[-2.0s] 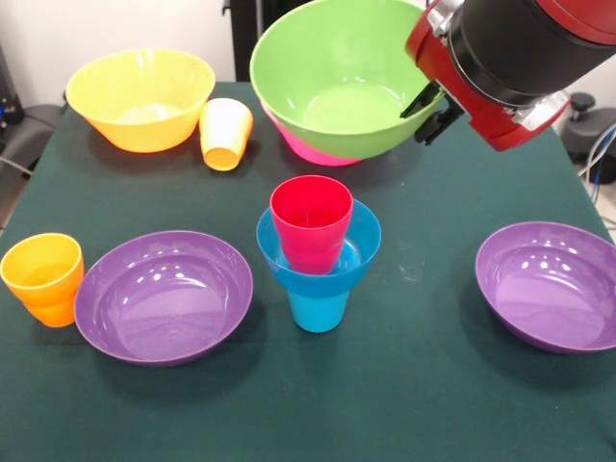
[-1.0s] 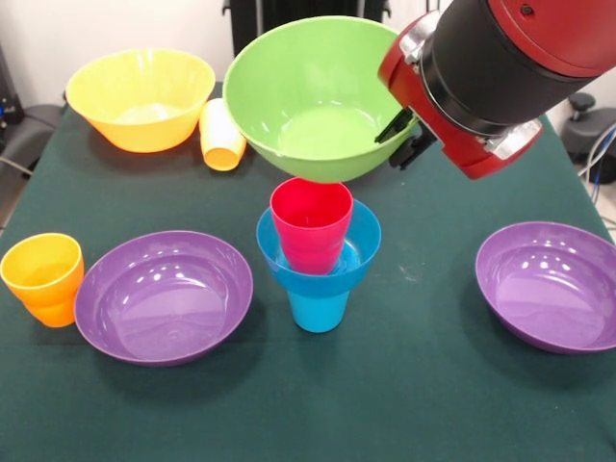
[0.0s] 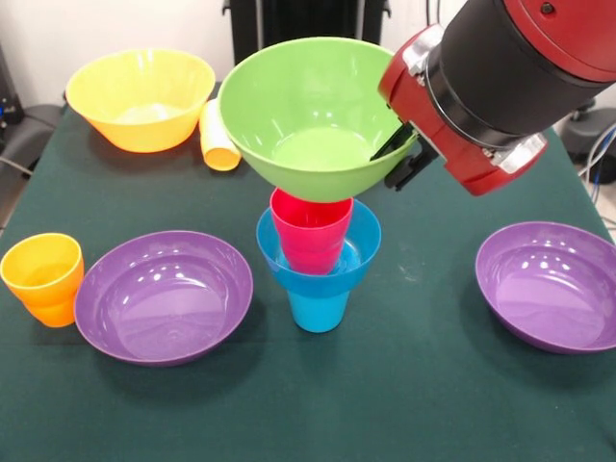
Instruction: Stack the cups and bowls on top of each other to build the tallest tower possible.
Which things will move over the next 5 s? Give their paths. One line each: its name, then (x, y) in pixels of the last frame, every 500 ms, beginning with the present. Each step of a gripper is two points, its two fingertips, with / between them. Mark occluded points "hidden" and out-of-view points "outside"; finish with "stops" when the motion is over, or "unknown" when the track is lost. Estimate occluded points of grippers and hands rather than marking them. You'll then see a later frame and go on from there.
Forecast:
green bowl: (318, 118) (320, 128) (321, 139) (321, 142) (326, 141) (339, 133) (328, 123) (314, 127) (307, 131) (308, 136) (318, 144)
gripper: (372, 190)/(372, 190) (371, 203)/(371, 203) (374, 211)/(374, 211) (373, 216)/(373, 216) (377, 216)/(377, 216) (384, 206)/(384, 206) (377, 194)/(377, 194) (366, 193)/(366, 193) (346, 199)/(346, 199) (355, 204)/(355, 204) (361, 208)/(361, 208)

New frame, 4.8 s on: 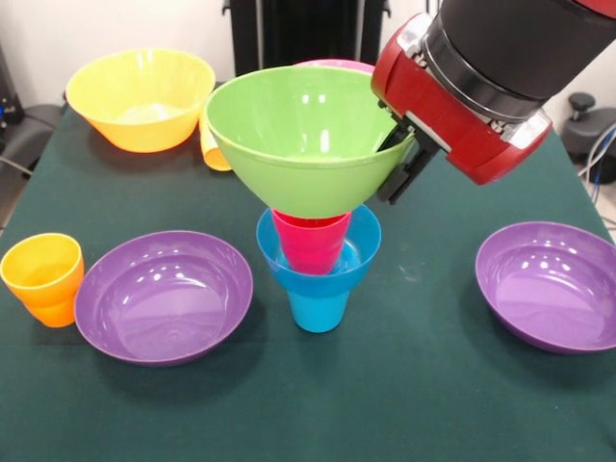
green bowl: (310, 139) (326, 150) (332, 164) (323, 171) (308, 166) (312, 164) (334, 149) (342, 134) (321, 131) (306, 132) (305, 137)
gripper: (358, 206)/(358, 206) (374, 215)/(374, 215) (385, 231)/(385, 231) (375, 239)/(375, 239) (360, 235)/(360, 235) (364, 232)/(364, 232) (391, 215)/(391, 215) (397, 195)/(397, 195) (370, 194)/(370, 194) (356, 196)/(356, 196) (356, 202)/(356, 202)

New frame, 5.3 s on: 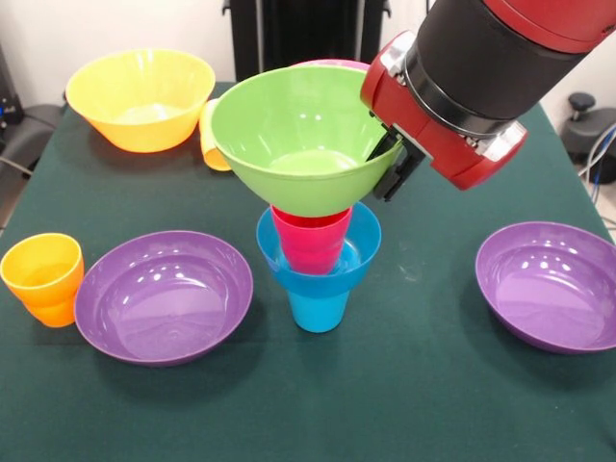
green bowl: (306, 138) (307, 140) (307, 157) (308, 170) (308, 174) (301, 167) (302, 170) (303, 170) (300, 162) (293, 150) (291, 144)
gripper: (356, 202)/(356, 202) (358, 203)/(358, 203) (358, 219)/(358, 219) (361, 232)/(361, 232) (361, 237)/(361, 237) (353, 228)/(353, 228) (353, 234)/(353, 234) (353, 233)/(353, 233) (353, 226)/(353, 226) (346, 211)/(346, 211) (341, 202)/(341, 202)

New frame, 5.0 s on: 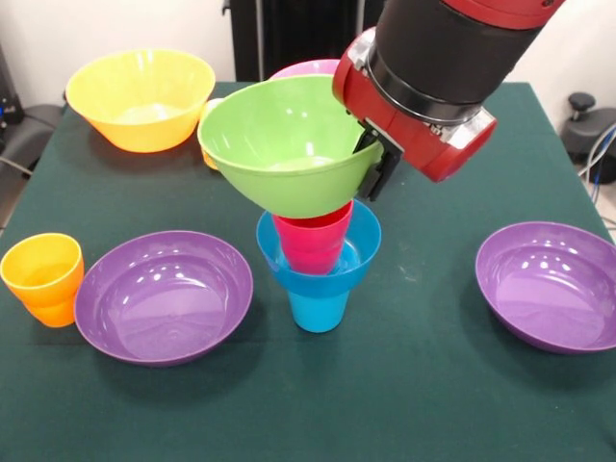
green bowl: (291, 143) (303, 148) (305, 151) (300, 152) (279, 149) (269, 147) (273, 150) (277, 151) (279, 151) (280, 152) (284, 153)
gripper: (341, 201)/(341, 201) (352, 205)/(352, 205) (357, 208)/(357, 208) (353, 210)/(353, 210) (325, 207)/(325, 207) (317, 206)/(317, 206) (320, 210)/(320, 210) (328, 212)/(328, 212) (328, 212)/(328, 212) (330, 213)/(330, 213) (334, 213)/(334, 213)

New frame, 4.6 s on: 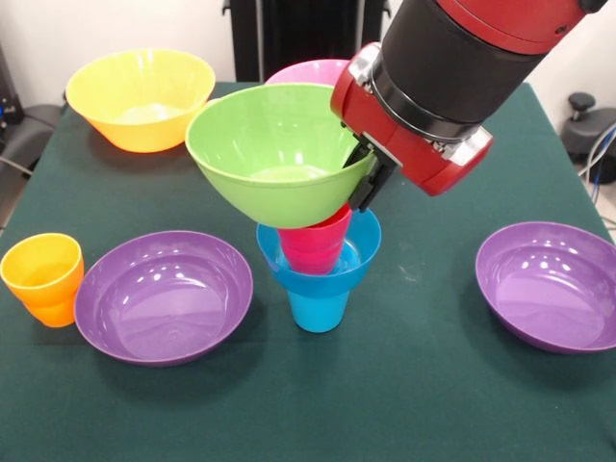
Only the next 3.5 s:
green bowl: (280, 152) (285, 153) (294, 153) (296, 151) (296, 149) (296, 148) (298, 148) (299, 156)
gripper: (330, 213)/(330, 213) (335, 213)/(335, 213) (345, 212)/(345, 212) (348, 210)/(348, 210) (347, 205)/(347, 205) (347, 206)/(347, 206) (347, 203)/(347, 203) (348, 209)/(348, 209)

